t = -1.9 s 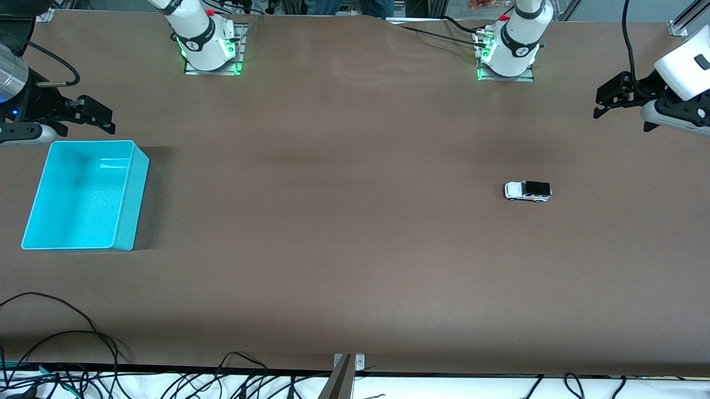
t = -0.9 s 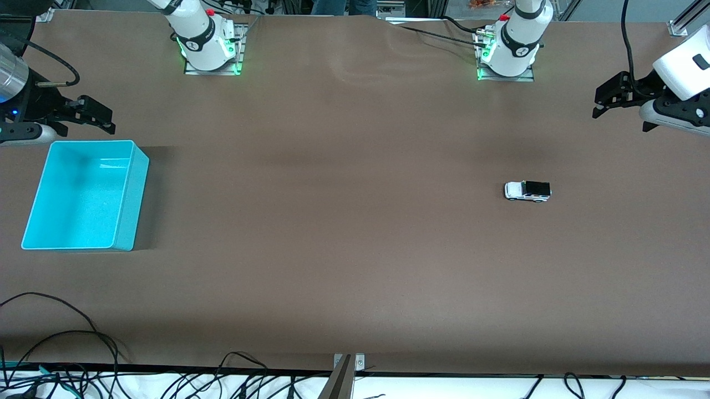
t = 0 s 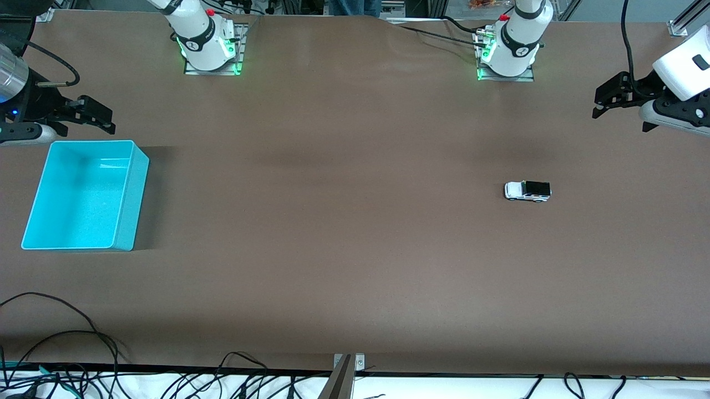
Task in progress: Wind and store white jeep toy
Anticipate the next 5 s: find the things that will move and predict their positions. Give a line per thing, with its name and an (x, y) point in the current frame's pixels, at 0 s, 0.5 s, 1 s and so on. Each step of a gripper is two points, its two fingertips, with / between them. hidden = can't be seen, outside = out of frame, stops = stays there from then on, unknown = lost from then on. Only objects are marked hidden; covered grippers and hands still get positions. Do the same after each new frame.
robot's left gripper: (596, 114)/(643, 126) (597, 114)/(643, 126) (597, 114)/(643, 126) (597, 114)/(643, 126) (597, 114)/(643, 126) (586, 120)/(630, 133) (566, 143)/(604, 158) (572, 138)/(602, 164) (570, 144)/(588, 176) (557, 156)/(564, 187) (542, 165)/(543, 194)

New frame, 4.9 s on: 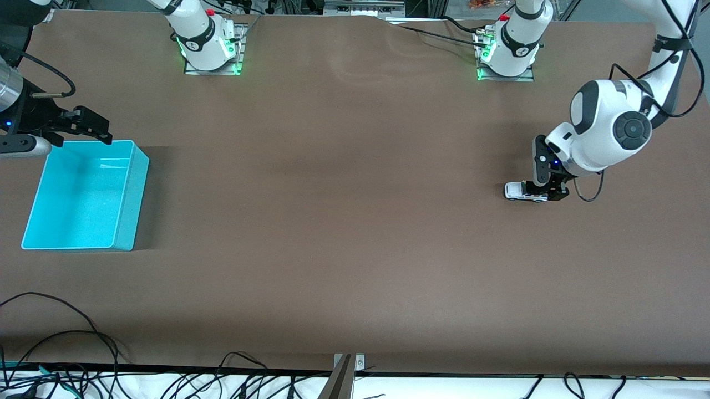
white toy jeep: (527, 191) (527, 191) (527, 191) (527, 189) (531, 188) (554, 189) (584, 190) (599, 190) (606, 189) (596, 187) (551, 184)
robot's left gripper: (543, 164)/(545, 193) (540, 169)/(541, 196) (537, 174)/(538, 201) (530, 178)/(529, 199) (532, 182)/(532, 196) (553, 182)/(554, 197) (587, 184)/(589, 198) (609, 184)/(610, 198) (607, 179)/(608, 199) (621, 170)/(621, 198) (636, 151)/(647, 181)

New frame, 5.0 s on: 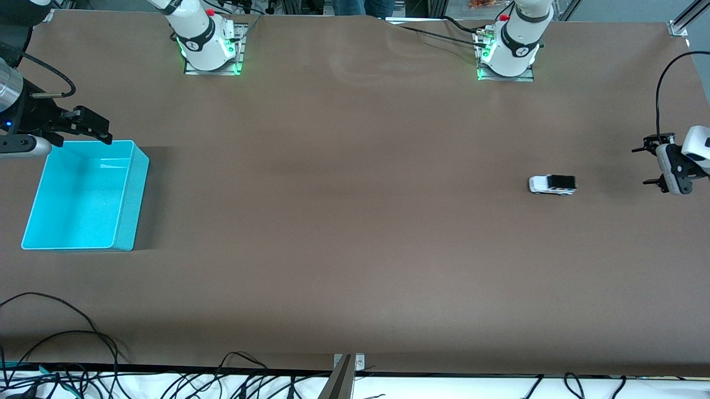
white toy jeep: (551, 184) (483, 181) (391, 177) (296, 174) (203, 172) (166, 171) stops
robot's left gripper: (636, 151)/(647, 181) (613, 139)/(630, 167) (569, 131)/(596, 154) (543, 123)/(579, 140) (554, 141)/(594, 155) (557, 138)/(599, 145) (571, 132)/(615, 134) (572, 128)/(615, 130) (583, 133)/(627, 135) (591, 131)/(634, 131) (591, 130)/(635, 130)
robot's right gripper: (63, 143)/(108, 140) (63, 143)/(108, 140) (63, 143)/(108, 140) (56, 142)/(101, 141) (67, 143)/(110, 141) (78, 147)/(119, 137) (97, 161)/(129, 136) (119, 177)/(138, 146) (137, 184)/(148, 153) (148, 184)/(155, 156) (156, 186)/(161, 159)

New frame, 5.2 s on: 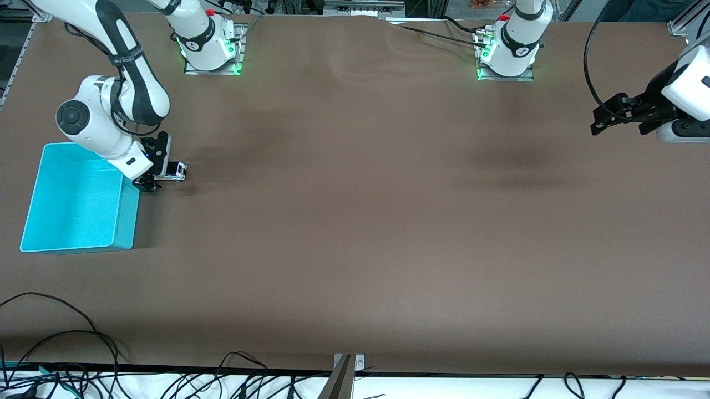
white toy jeep: (165, 171) (165, 171) (165, 174) (169, 179) (152, 187) (116, 181) (81, 168) (79, 166) (83, 168) (89, 171) (93, 173)
robot's right gripper: (157, 187)/(162, 160) (161, 187)/(165, 162) (164, 182)/(166, 168) (169, 187)/(171, 172) (149, 198)/(151, 182) (111, 193)/(114, 175) (73, 178)/(74, 161) (76, 174)/(77, 158) (81, 176)/(82, 160) (89, 180)/(90, 164) (92, 179)/(94, 164)

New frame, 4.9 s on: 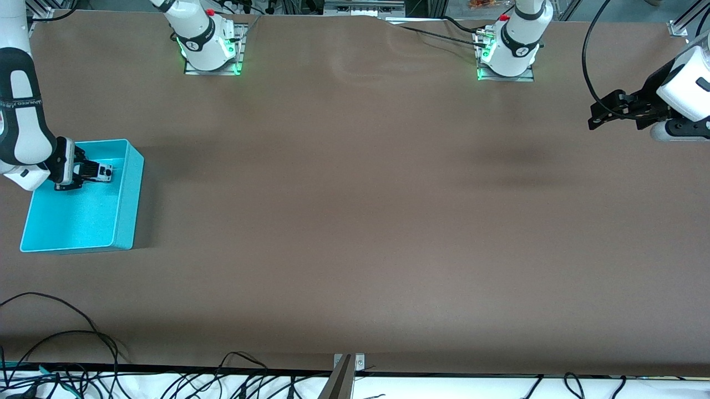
robot's right gripper: (92, 179)/(93, 164) (89, 184)/(91, 160) (70, 196)/(72, 166) (45, 191)/(57, 158) (42, 187)/(69, 157) (52, 183)/(90, 164) (71, 169)/(114, 160) (69, 143)/(111, 139) (58, 140)/(102, 137) stops

